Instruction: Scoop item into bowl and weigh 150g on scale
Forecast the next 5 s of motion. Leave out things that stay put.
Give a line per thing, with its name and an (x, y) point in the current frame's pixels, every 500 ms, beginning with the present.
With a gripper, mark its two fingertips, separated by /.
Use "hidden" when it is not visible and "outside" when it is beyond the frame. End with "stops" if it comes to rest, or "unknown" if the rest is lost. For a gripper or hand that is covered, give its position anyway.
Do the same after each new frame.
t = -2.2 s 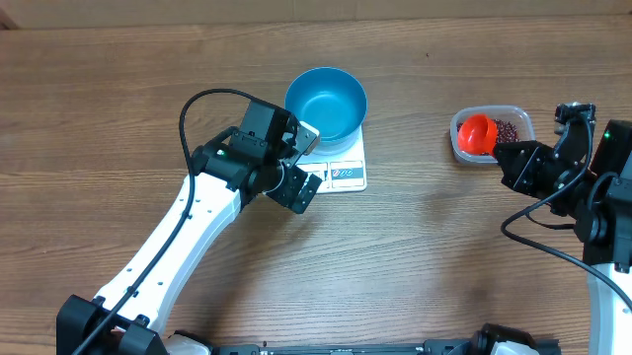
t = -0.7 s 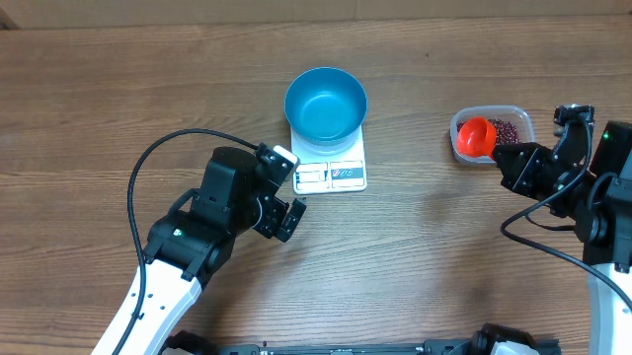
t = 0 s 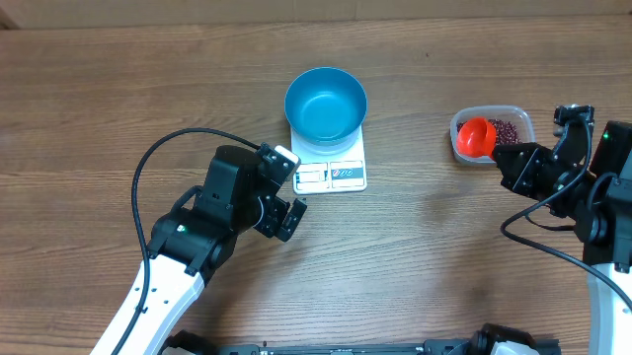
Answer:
orange measuring scoop: (479, 138) (479, 139) (479, 138) (479, 138) (479, 138) (480, 137) (504, 117) (525, 103) (520, 130) (518, 136) (504, 138)
robot's right gripper: (497, 151)/(497, 151) (496, 152)/(496, 152) (497, 151)/(497, 151) (497, 151)/(497, 151) (497, 151)/(497, 151) (497, 151)/(497, 151) (531, 107)/(531, 107) (536, 104)/(536, 104) (533, 127)/(533, 127) (526, 133)/(526, 133) (501, 146)/(501, 146)

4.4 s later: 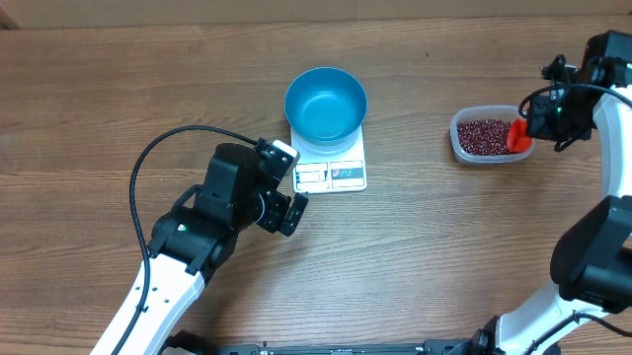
orange measuring scoop: (520, 135) (507, 138) (494, 140) (489, 140) (489, 140) (490, 140) (492, 139) (497, 137) (502, 133) (505, 126) (495, 111)
robot's right gripper: (530, 131)/(530, 131) (506, 144)/(506, 144) (492, 145)/(492, 145) (490, 141)/(490, 141) (493, 143)/(493, 143) (500, 149)/(500, 149) (498, 144)/(498, 144) (509, 146)/(509, 146) (517, 144)/(517, 144) (524, 141)/(524, 141) (516, 130)/(516, 130)

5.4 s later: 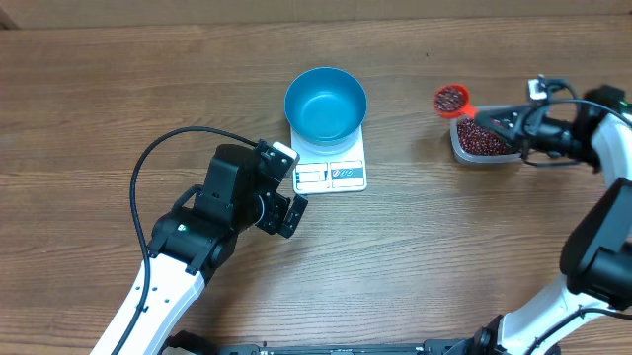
orange measuring scoop: (455, 103) (386, 92) (342, 104) (337, 100) (332, 96) (323, 98) (354, 79) (471, 77) (508, 113) (497, 134) (483, 136)
robot's right gripper: (474, 118)/(474, 118) (408, 103)/(408, 103) (360, 110)/(360, 110) (347, 111)/(347, 111) (343, 111)/(343, 111) (338, 113)/(338, 113) (360, 98)/(360, 98) (485, 92)/(485, 92) (515, 130)/(515, 130) (496, 151)/(496, 151) (477, 151)/(477, 151)

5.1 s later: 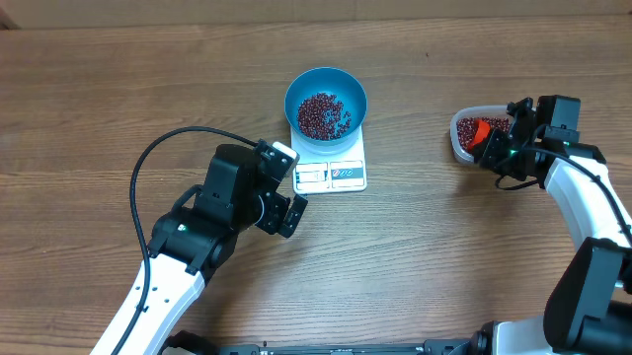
orange measuring scoop: (480, 135) (483, 139) (482, 138) (485, 138) (491, 140) (499, 135) (495, 122) (459, 108) (389, 91) (352, 95) (348, 94)
robot's right gripper: (474, 151)/(474, 151) (487, 156)/(487, 156) (479, 154)/(479, 154) (472, 152)/(472, 152) (493, 156)/(493, 156) (507, 151)/(507, 151) (503, 142)/(503, 142) (473, 131)/(473, 131) (400, 108)/(400, 108) (361, 116)/(361, 116) (354, 112)/(354, 112)

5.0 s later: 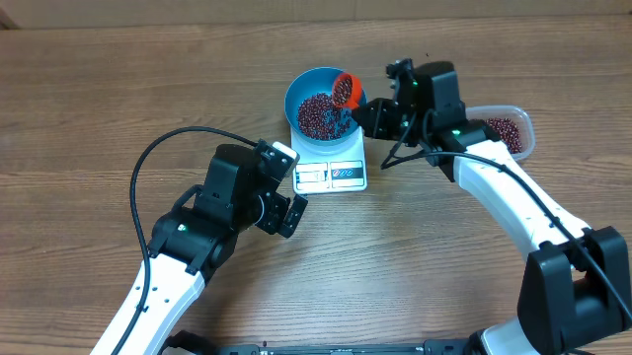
orange measuring scoop: (348, 94) (343, 86) (332, 82) (338, 80) (424, 84) (492, 91) (496, 110) (500, 123) (504, 128) (493, 131) (488, 134)
robot's right gripper: (354, 112)/(354, 112) (349, 109)/(349, 109) (345, 110)/(345, 110) (346, 110)/(346, 110) (406, 97)/(406, 97) (501, 118)/(501, 118) (491, 146)/(491, 146) (501, 148)/(501, 148) (500, 151)/(500, 151) (483, 152)/(483, 152) (489, 153)/(489, 153)

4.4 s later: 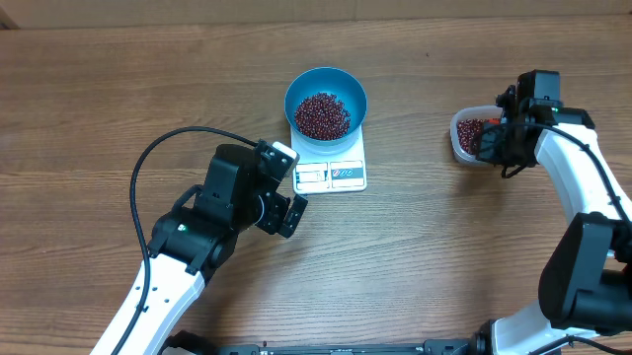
orange measuring scoop: (494, 130) (489, 134) (484, 137) (482, 136) (479, 136) (489, 135) (499, 133) (495, 122) (485, 113) (428, 108) (371, 102)
robot's right gripper: (485, 152)/(485, 152) (488, 152)/(488, 152) (483, 152)/(483, 152) (479, 151)/(479, 151) (478, 151)/(478, 151) (497, 151)/(497, 151) (506, 151)/(506, 151) (504, 145)/(504, 145) (493, 139)/(493, 139) (443, 134)/(443, 134) (385, 125)/(385, 125)

